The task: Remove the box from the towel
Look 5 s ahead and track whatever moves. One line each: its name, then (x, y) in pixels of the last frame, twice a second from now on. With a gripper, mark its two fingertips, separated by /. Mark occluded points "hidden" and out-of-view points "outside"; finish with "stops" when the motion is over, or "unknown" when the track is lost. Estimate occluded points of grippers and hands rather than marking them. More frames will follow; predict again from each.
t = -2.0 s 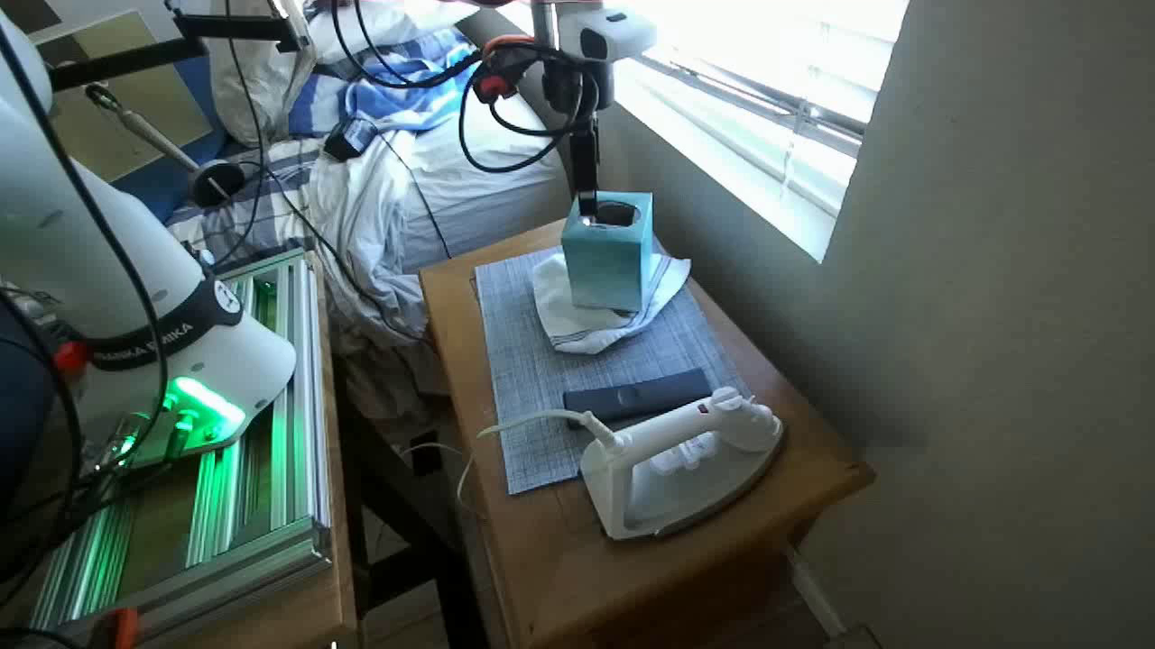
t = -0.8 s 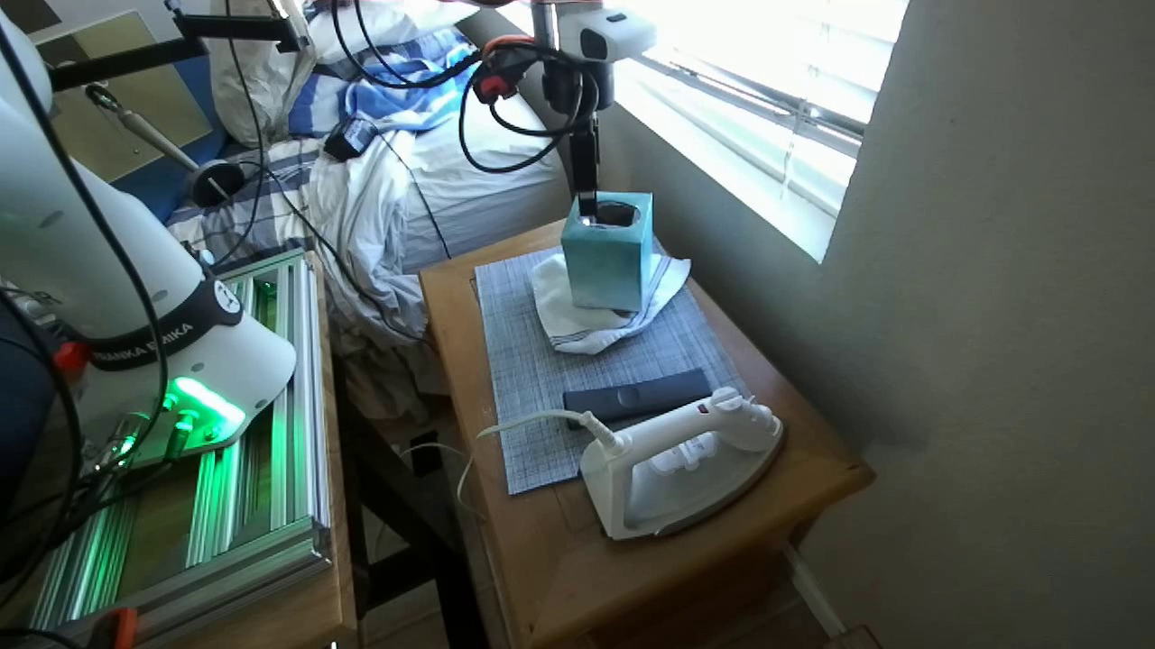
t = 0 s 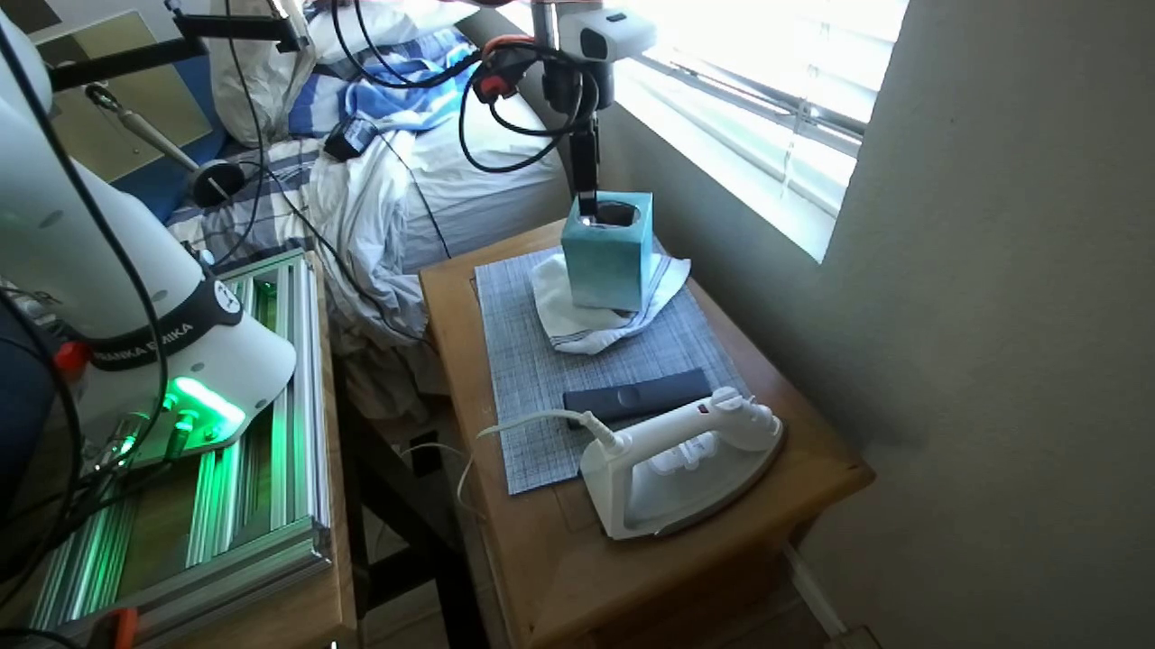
gripper: (590, 213)/(590, 182) (590, 213)/(590, 182) (603, 236)/(593, 207) (580, 216)/(549, 187) (569, 215)/(520, 193) (592, 202)/(541, 184) (603, 204)/(554, 184) (612, 213)/(558, 199) (602, 233)/(552, 220) (586, 250)/(560, 242) (579, 246)/(576, 245)

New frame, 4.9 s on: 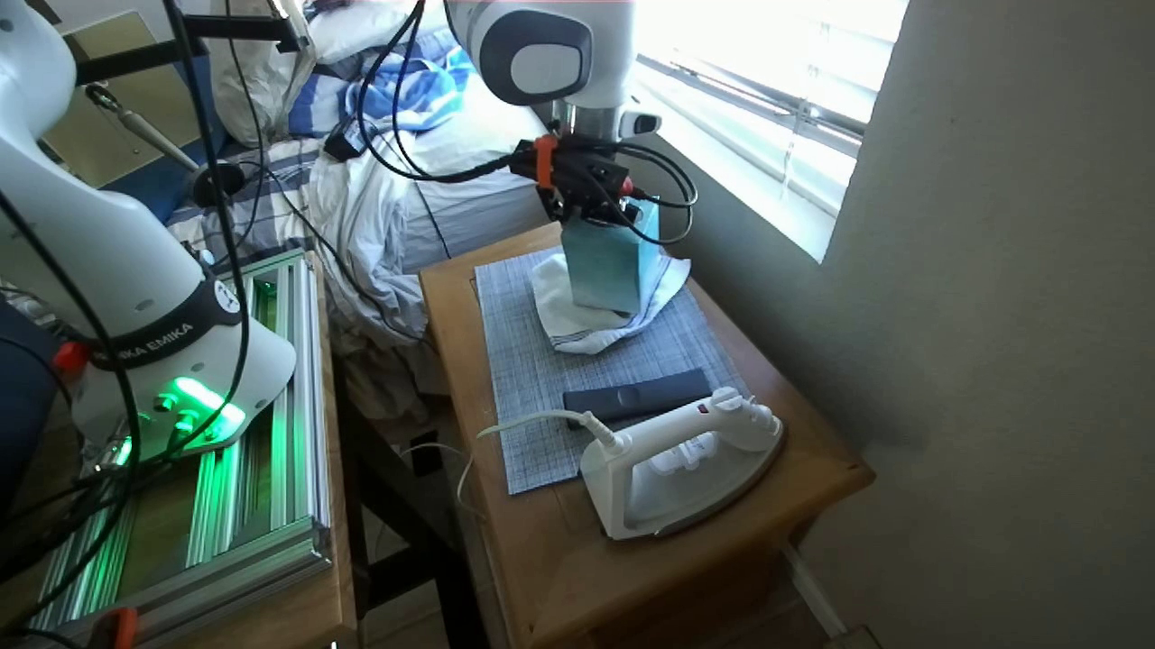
teal tissue box: (612, 252) (605, 239) (582, 209) (522, 189) (501, 193) (472, 213) (474, 225) (482, 234) stops
gripper: (581, 246)/(575, 245) (577, 242)/(574, 241) (554, 211)/(550, 210) (488, 189)/(484, 188) (474, 193)/(470, 192) (432, 219)/(429, 219) (442, 232)/(439, 232) (452, 250)/(449, 251) (456, 243)/(453, 243) stops

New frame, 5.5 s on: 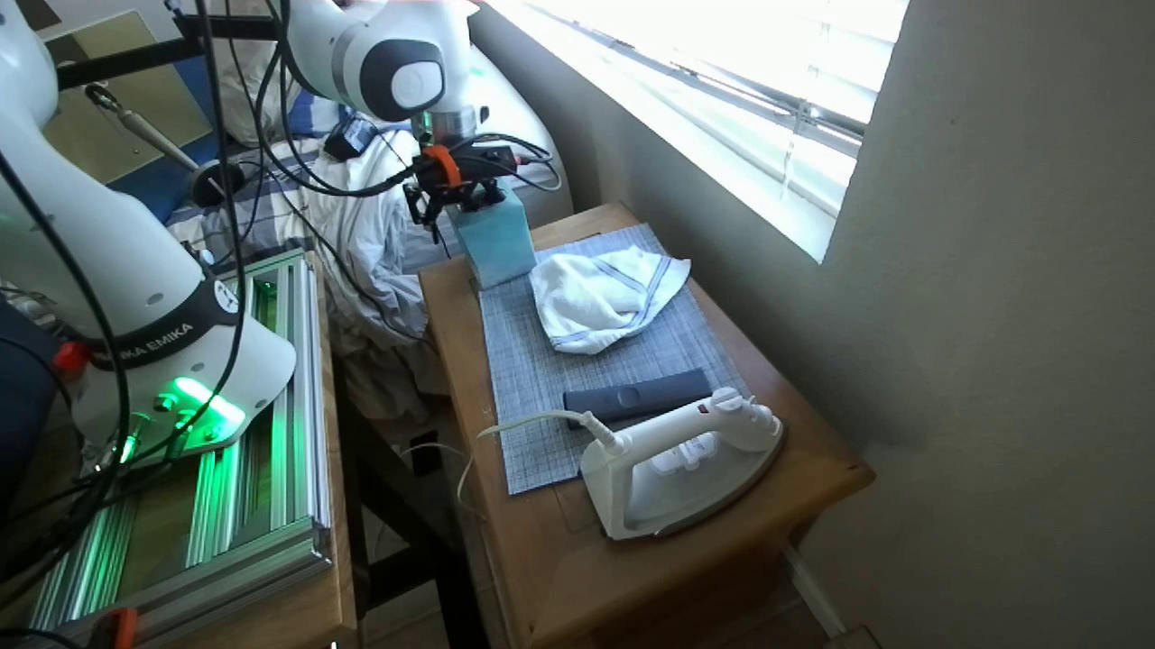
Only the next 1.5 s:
gripper: (476, 233)/(438, 240) (477, 213)/(426, 226) (490, 165)/(440, 186) (536, 144)/(481, 164)

